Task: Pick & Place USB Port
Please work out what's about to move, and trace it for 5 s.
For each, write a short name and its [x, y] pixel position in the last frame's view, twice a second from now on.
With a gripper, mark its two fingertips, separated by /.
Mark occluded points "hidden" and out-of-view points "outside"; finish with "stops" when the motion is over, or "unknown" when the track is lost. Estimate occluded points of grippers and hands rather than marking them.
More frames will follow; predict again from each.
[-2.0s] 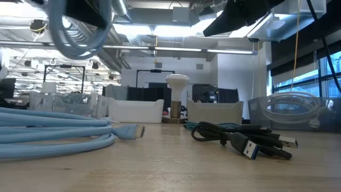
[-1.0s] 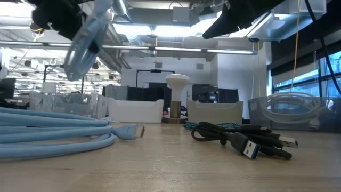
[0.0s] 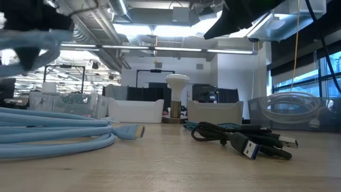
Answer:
light blue coiled cable: [26, 52] [19, 110] [25, 113] [31, 116] stops
red bundled cable: hidden hidden hidden hidden hidden hidden hidden hidden hidden [70, 105] [83, 87]
robot's left gripper: [28, 72]/[26, 72] [24, 100]/[16, 100] [79, 63]/[74, 63] [96, 73]/[94, 72] [86, 92]/[85, 92] [81, 105]/[79, 104] [81, 111]/[79, 111] [77, 115]/[75, 115] [76, 118]/[76, 118] [75, 107]/[75, 107] [93, 85]/[93, 85]

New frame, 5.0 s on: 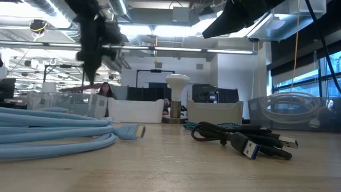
red bundled cable: [83, 87] [132, 75] [135, 103] hidden hidden hidden hidden hidden hidden hidden hidden
robot's left gripper: [93, 85]/[93, 85] [137, 71]/[137, 71] [139, 100]/[139, 100] [138, 112]/[138, 112] [141, 111]/[140, 112] [137, 79]/[136, 78] [111, 45]/[108, 40] [56, 92]/[48, 91] [49, 100]/[41, 98] [47, 109]/[35, 108] [37, 125]/[33, 125]

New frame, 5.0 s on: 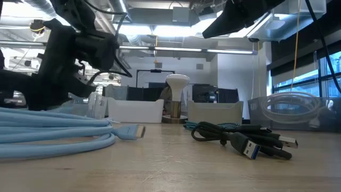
light blue coiled cable: [34, 115] [60, 90] [85, 65] [78, 83] [74, 97] [72, 104] [70, 107] stops
robot's left gripper: [37, 125]/[33, 125] [63, 74]/[62, 74] [88, 57]/[88, 57] [77, 75]/[77, 76] [76, 89]/[76, 89] [76, 95]/[75, 96] [84, 78]/[84, 81] [90, 68]/[89, 65] [124, 8]/[119, 2] outside [126, 3]/outside
robot's right gripper: [204, 36]/[204, 37] [203, 36]/[204, 37] [203, 36]/[204, 37] [203, 36]/[204, 37] [203, 36]/[204, 37] [203, 36]/[204, 37] [203, 36]/[204, 37] [203, 36]/[204, 37] [203, 36]/[204, 37] [206, 20]/[204, 28] outside/[238, 16]

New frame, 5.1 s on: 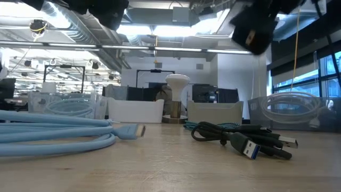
black bundled USB cable: [243, 140] [243, 140] [235, 139] [226, 103] [247, 59] [230, 57] [215, 70] [215, 86] [216, 101] [216, 111] hidden
robot's right gripper: outside/[233, 24] [220, 111]/[223, 124] [216, 145]/[218, 148] [203, 92]/[203, 93] [242, 62]/[242, 62] [225, 59]/[226, 59] [210, 71]/[211, 71] [212, 100]/[212, 100] [213, 118]/[214, 118] [209, 114]/[213, 114] [212, 82]/[217, 84]

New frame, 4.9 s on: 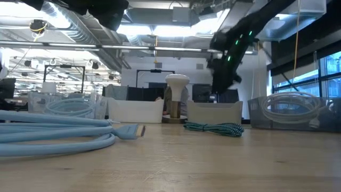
white coiled cable: hidden hidden hidden hidden hidden hidden hidden [283, 23] [292, 66] [284, 91] [282, 108]
robot's right gripper: [212, 94]/[217, 95] [234, 34]/[236, 45] [286, 7]/[281, 28] outside/[337, 64] outside outside [306, 81]/[306, 81] [265, 34]/[265, 34] [287, 76]/[287, 76] [269, 100]/[269, 100] [274, 119]/[275, 119]

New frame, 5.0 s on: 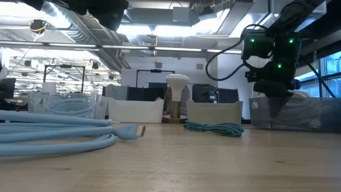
robot's left gripper: [125, 5]/outside [125, 4]/outside [126, 3]/outside [126, 5]/outside [124, 49]/[121, 45] [92, 76]/[89, 75] [61, 104]/[54, 104] [45, 118]/[35, 118] [52, 133]/[42, 134] [80, 96]/[79, 96] [129, 80]/[128, 80]
robot's right gripper: [274, 119]/[275, 119] [269, 105]/[274, 103] [247, 53]/[250, 58] outside/[214, 8] [244, 2]/[241, 6] outside/[251, 1] stops

